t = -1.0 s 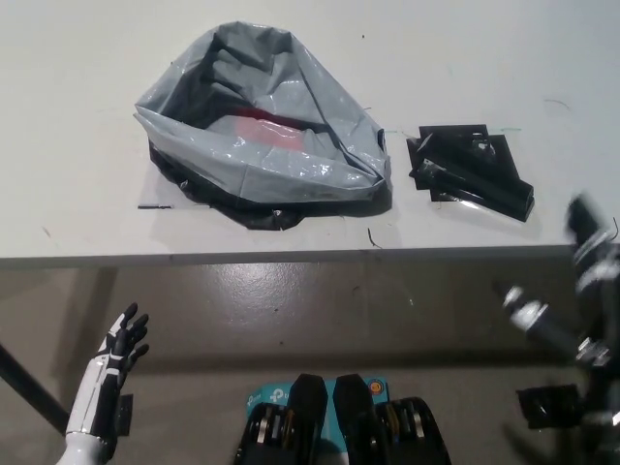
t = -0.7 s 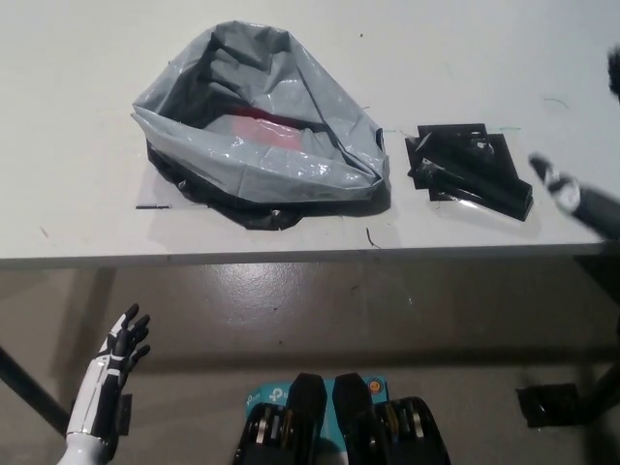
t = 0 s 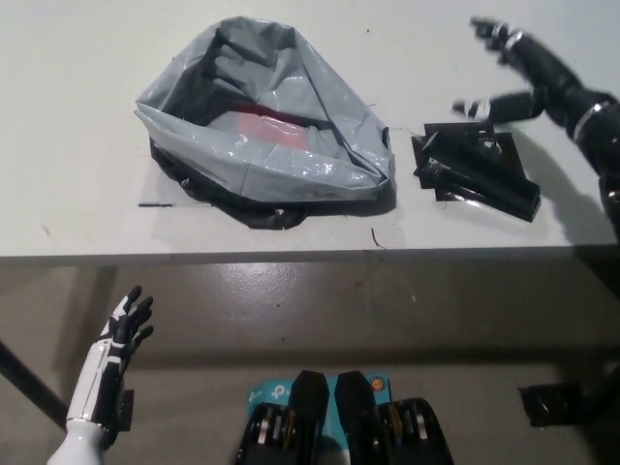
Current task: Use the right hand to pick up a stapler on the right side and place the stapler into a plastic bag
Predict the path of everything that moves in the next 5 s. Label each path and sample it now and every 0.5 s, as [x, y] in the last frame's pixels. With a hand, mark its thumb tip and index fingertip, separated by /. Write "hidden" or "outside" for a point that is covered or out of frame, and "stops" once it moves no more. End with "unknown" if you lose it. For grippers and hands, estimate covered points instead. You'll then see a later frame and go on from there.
black stapler: [474, 177] [474, 177] [474, 177] [472, 174] [469, 179] [477, 168] [471, 143] [398, 41] [282, 42] [276, 122] [286, 124]
left hand: [127, 310]/[139, 287] [128, 309]/[140, 286] [128, 308]/[140, 285] [128, 307]/[140, 284] [127, 307]/[139, 284] [128, 309]/[140, 287] [128, 305]/[140, 282] [128, 300]/[141, 276] [130, 298]/[143, 274] [139, 300]/[151, 275] [151, 303]/[163, 278]
right hand: [453, 107]/[472, 20] [449, 191]/[456, 116] [445, 207]/[447, 139] [441, 185]/[449, 142] [435, 179]/[452, 145] [459, 151]/[480, 139] [466, 113]/[480, 110] [392, 21]/[385, 22] [256, 10]/[271, 8] [228, 109]/[271, 78] [237, 124]/[266, 93]

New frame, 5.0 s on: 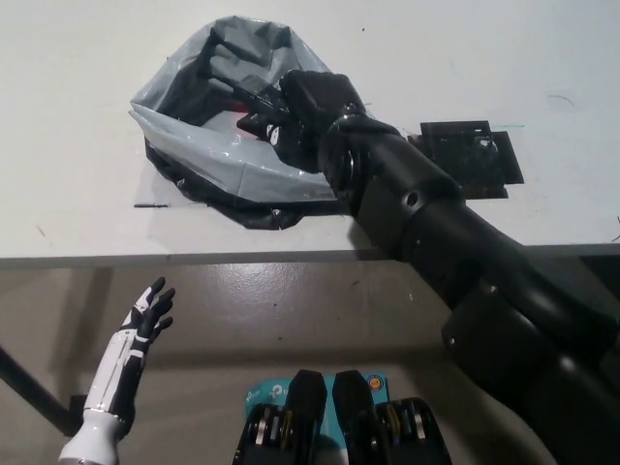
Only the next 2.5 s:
black stapler: [286, 124] [282, 135] [285, 152] stops
left hand: [151, 303]/[163, 278] [158, 299]/[172, 272] [170, 297]/[186, 268] [174, 290]/[190, 259] [174, 292]/[189, 263] [174, 292]/[187, 264]
right hand: [237, 124]/[266, 93] [228, 116]/[229, 41] [235, 87]/[243, 0] [376, 0]/[412, 0] [379, 95]/[441, 0] [424, 309]/[481, 199]

